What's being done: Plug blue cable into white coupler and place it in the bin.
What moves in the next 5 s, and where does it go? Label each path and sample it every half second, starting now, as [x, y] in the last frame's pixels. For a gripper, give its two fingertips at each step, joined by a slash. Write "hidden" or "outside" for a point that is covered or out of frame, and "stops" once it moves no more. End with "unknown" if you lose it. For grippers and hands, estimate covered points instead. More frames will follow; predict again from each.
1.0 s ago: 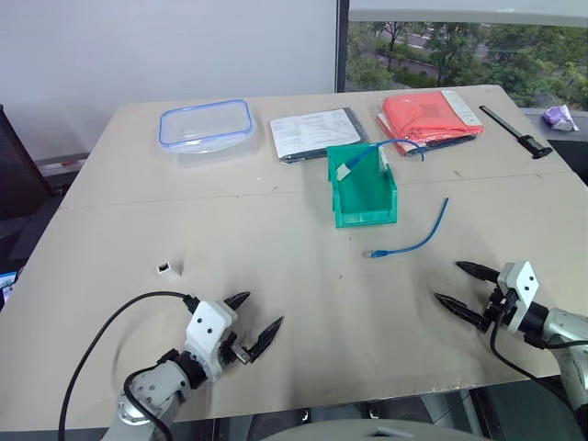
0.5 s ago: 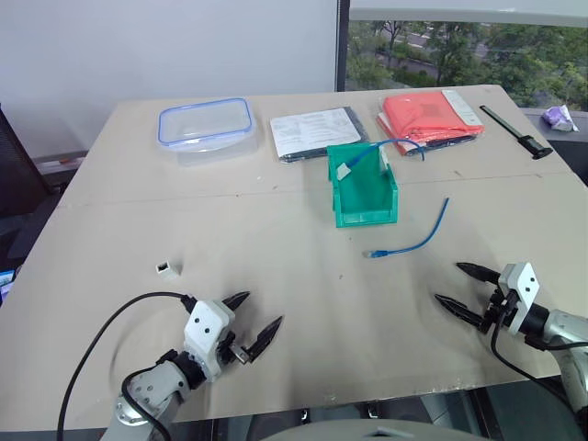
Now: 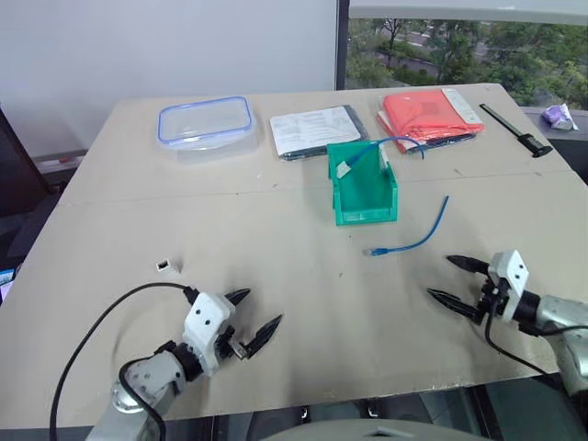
blue network cable: [416, 240] [423, 239] [414, 247] [399, 261] [397, 263] [397, 262] [400, 257] [413, 234] [423, 223] [423, 217] [415, 205]
white coupler: [168, 270] [168, 266] [165, 265] [165, 265] hidden [175, 256] stops
left gripper: [250, 289]/[282, 313] [273, 253]/[295, 292] [283, 258]/[297, 303] [298, 256]/[309, 302] [325, 255]/[331, 298] [341, 262]/[345, 291] [355, 267]/[357, 273] [380, 253]/[382, 255] [382, 250]/[384, 253] [354, 255]/[362, 267] [209, 256]/[234, 257]
right gripper: [446, 257]/[426, 289] [396, 233]/[389, 261] [368, 255]/[368, 267] [352, 257]/[350, 278] [376, 248]/[368, 287] [410, 258]/[399, 299] [408, 259]/[398, 297] [391, 243]/[383, 260] [388, 242]/[385, 247] [390, 234]/[387, 239] [384, 224]/[381, 228]

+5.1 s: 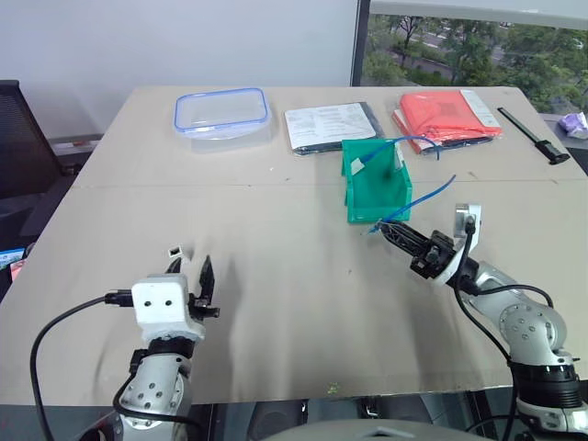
blue network cable: [413, 203] [412, 203] [412, 200] [408, 185] [391, 187] [384, 197] [378, 191] [385, 166] [395, 135] [392, 138] [389, 140]
white coupler: [178, 255] [175, 256] [196, 250] [298, 233] [354, 255] [354, 263] [353, 259] [352, 239] [354, 212] [356, 200] [359, 187]
left gripper: [180, 256]/[209, 255] [160, 263]/[204, 253] [191, 245]/[215, 240] [296, 228]/[310, 236] [356, 250]/[365, 267] [358, 257]/[364, 274] [354, 256]/[362, 275] [348, 240]/[360, 266] [335, 217]/[351, 246] [300, 237]/[321, 260] [264, 256]/[291, 274]
right gripper: [382, 221]/[379, 226] [380, 222]/[377, 226] [379, 220]/[376, 224] [370, 214]/[366, 220] [356, 236]/[354, 245] [358, 249]/[358, 259] [357, 244]/[356, 255] [357, 219]/[355, 230] [361, 187]/[357, 197] [391, 204]/[381, 221] [422, 220]/[405, 245]

